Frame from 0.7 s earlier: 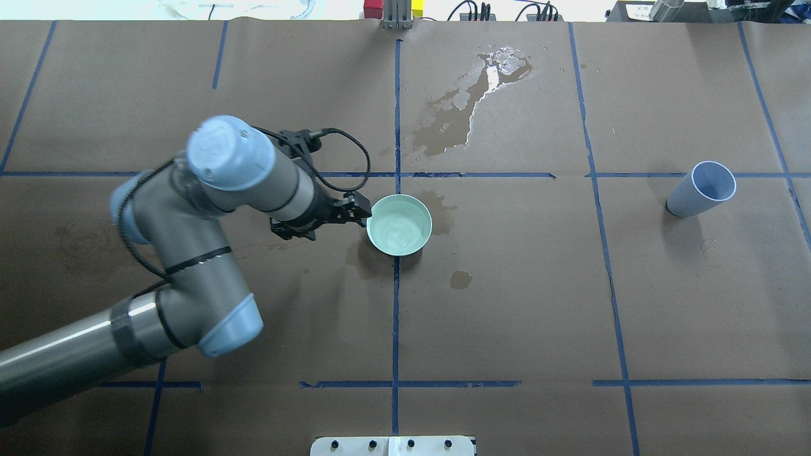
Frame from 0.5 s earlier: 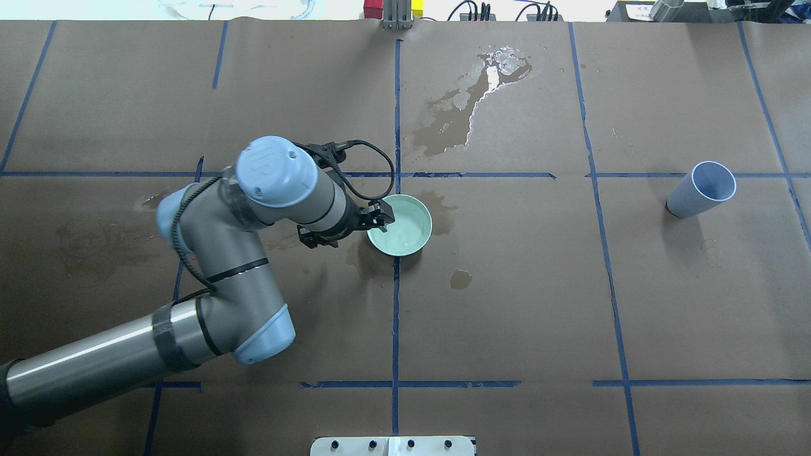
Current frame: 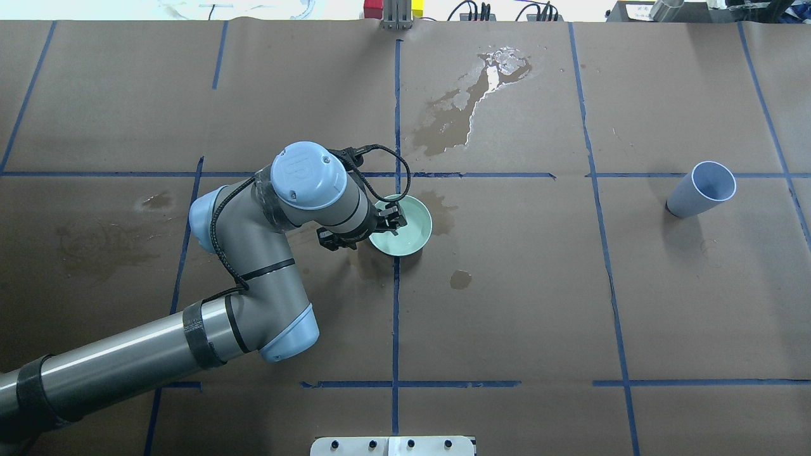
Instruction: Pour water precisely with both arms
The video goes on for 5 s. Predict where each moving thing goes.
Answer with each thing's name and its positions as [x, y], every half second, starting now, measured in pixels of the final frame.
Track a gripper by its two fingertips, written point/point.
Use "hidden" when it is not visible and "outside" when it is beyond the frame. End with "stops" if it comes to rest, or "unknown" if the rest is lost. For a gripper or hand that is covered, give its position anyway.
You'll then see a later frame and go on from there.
pale green bowl: [399, 224] [400, 226] [402, 228] [380, 218] [358, 208] [270, 197] [160, 194] [85, 204] [42, 208] [35, 213] [43, 209]
robot's left gripper: [352, 245]/[395, 231] [370, 242]/[379, 239] [373, 240]/[375, 239] [369, 232]/[370, 231] [319, 217]/[321, 216] [223, 197]/[224, 197] [124, 202]/[126, 202] [41, 207]/[42, 207] [8, 214]/[10, 214] [8, 216]/[9, 216] [17, 211]/[18, 211]

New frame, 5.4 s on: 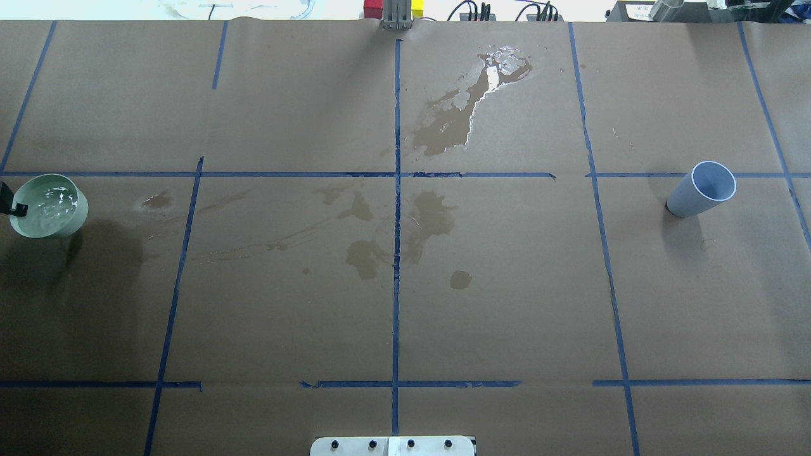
pale green bowl: [49, 206] [63, 217] [75, 224] stops
robot's left gripper: [27, 213]/[28, 213] [41, 222]/[42, 222] [49, 227]/[50, 227] [50, 229]/[56, 228] [39, 220]/[70, 217] [12, 203]/[50, 202] outside outside outside outside outside

